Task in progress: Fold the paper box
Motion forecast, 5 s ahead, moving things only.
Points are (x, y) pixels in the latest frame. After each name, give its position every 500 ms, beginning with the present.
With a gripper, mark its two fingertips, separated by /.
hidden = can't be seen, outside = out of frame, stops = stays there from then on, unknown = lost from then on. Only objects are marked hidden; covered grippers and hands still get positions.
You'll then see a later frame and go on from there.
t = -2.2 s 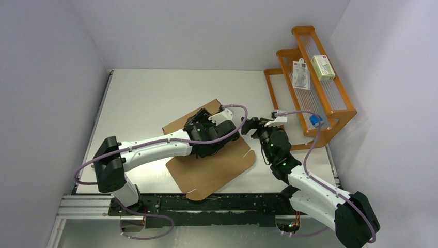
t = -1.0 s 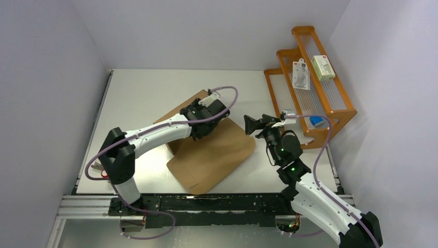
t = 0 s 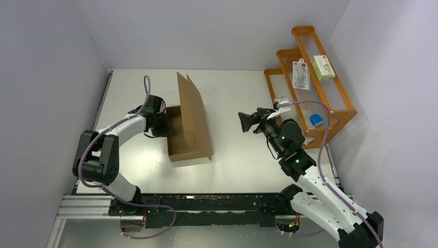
brown cardboard box: (190, 125) (190, 125) (190, 125) (190, 125) (191, 126) (197, 125) (205, 116) (202, 118) stops
robot's left gripper: (168, 135)/(170, 135) (163, 132)/(174, 127) (136, 112)/(155, 108) (127, 115)/(148, 112) (125, 115)/(146, 111) (127, 115)/(148, 111) (130, 113)/(151, 112) (139, 102)/(159, 104) (147, 80)/(165, 88) (156, 82)/(170, 92) (159, 84)/(168, 91)
robot's right gripper: (240, 112)/(257, 108) (228, 115)/(244, 108) (198, 111)/(217, 100) (168, 113)/(185, 102) (182, 110)/(187, 106) (199, 98)/(199, 98) (211, 85)/(211, 85) (207, 90)/(207, 87) (215, 82)/(222, 71) (228, 98)/(238, 89) (234, 103)/(240, 98)

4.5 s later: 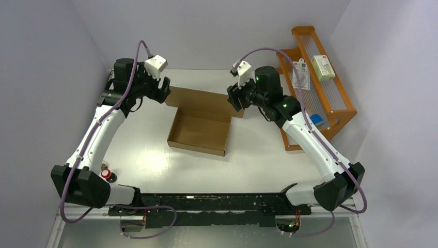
robot's left gripper: (156, 82)/(170, 92) (160, 84)/(168, 91) (166, 90)/(169, 92) (168, 91)/(168, 91) (171, 89)/(171, 89) (170, 88)/(172, 88) (149, 82)/(164, 81) (142, 89)/(158, 92) (151, 92)/(163, 100) (162, 94)/(166, 97) (165, 97)/(166, 97)
robot's right gripper: (228, 99)/(238, 90) (234, 103)/(240, 98) (236, 99)/(237, 98) (235, 93)/(235, 92) (235, 80)/(235, 80) (233, 80)/(234, 80) (236, 81)/(248, 75) (244, 97)/(253, 88) (237, 94)/(243, 85) (238, 91)/(239, 90) (235, 92)/(236, 92)

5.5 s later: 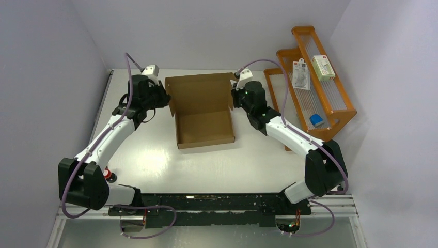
brown cardboard box: (203, 110) (203, 112) (203, 113) (201, 120) (201, 126) (201, 131) (201, 131) (201, 131) (202, 132) (204, 133) (205, 135)
robot's left gripper: (170, 97)/(171, 97) (173, 98)/(174, 98) (174, 100)/(175, 99) (172, 113)/(174, 113) (167, 126)/(174, 124) (153, 138)/(166, 133) (142, 118)/(157, 114) (161, 114)/(175, 111) (166, 134)/(178, 131) (167, 141)/(179, 137) (169, 145)/(180, 141)
robot's right gripper: (232, 93)/(232, 93) (231, 96)/(232, 96) (231, 98)/(231, 98) (230, 111)/(231, 111) (226, 120)/(236, 120) (232, 129)/(247, 126) (229, 104)/(246, 100) (220, 96)/(235, 91) (224, 119)/(236, 114) (227, 114)/(240, 111) (227, 129)/(236, 126)

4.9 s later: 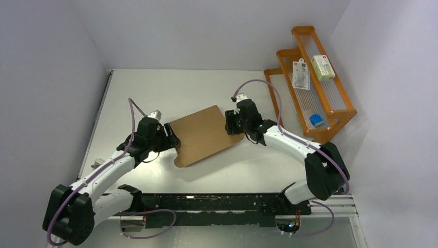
brown cardboard box: (205, 135) (207, 134) (208, 131) (209, 129) (210, 127) (210, 127) (210, 127) (210, 127) (210, 127) (211, 124) (197, 121)
robot's left gripper: (169, 144)/(180, 141) (175, 141)/(183, 139) (180, 128)/(188, 126) (177, 136)/(187, 134) (181, 133)/(188, 131) (164, 115)/(179, 113) (137, 107)/(159, 108) (124, 113)/(148, 111) (121, 113)/(145, 110) stops
robot's right gripper: (226, 127)/(236, 124) (230, 134)/(237, 132) (234, 130)/(240, 130) (235, 133)/(242, 133) (234, 133)/(239, 132) (229, 130)/(240, 127) (211, 148)/(222, 136) (208, 157)/(212, 144) (211, 150)/(212, 142) (209, 141)/(209, 140) (199, 132)/(199, 132)

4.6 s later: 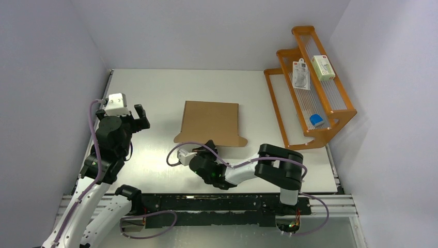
brown cardboard box: (211, 124) (196, 121) (196, 118) (203, 114) (202, 117) stops
robot's left gripper: (120, 113)/(143, 110) (121, 111)/(145, 108) (119, 104)/(144, 103) (136, 104)/(158, 107) (141, 109)/(163, 112) (145, 111)/(166, 113) (149, 101)/(169, 105) (151, 97)/(169, 102) (156, 96)/(171, 102) (163, 96)/(173, 100) (167, 96)/(172, 99)
robot's right gripper: (209, 140)/(209, 140) (198, 131)/(198, 130) (204, 117)/(204, 117) (208, 102)/(208, 102) (203, 107)/(204, 104) (207, 105)/(212, 95) (230, 106)/(242, 99) (236, 117)/(245, 113) (237, 113)/(240, 111) (237, 112)/(237, 112) (236, 113)/(236, 113)

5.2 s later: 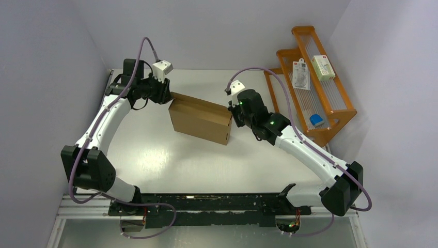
robot's left gripper: (168, 95)/(173, 98) (169, 96)/(171, 98) (171, 98)/(172, 99) (170, 101)/(171, 101) (169, 103)/(170, 103) (172, 104)/(172, 104) (173, 104)/(173, 104) (173, 105)/(173, 105) (173, 105)/(173, 105) (173, 108)/(173, 108) (173, 112)/(173, 112)

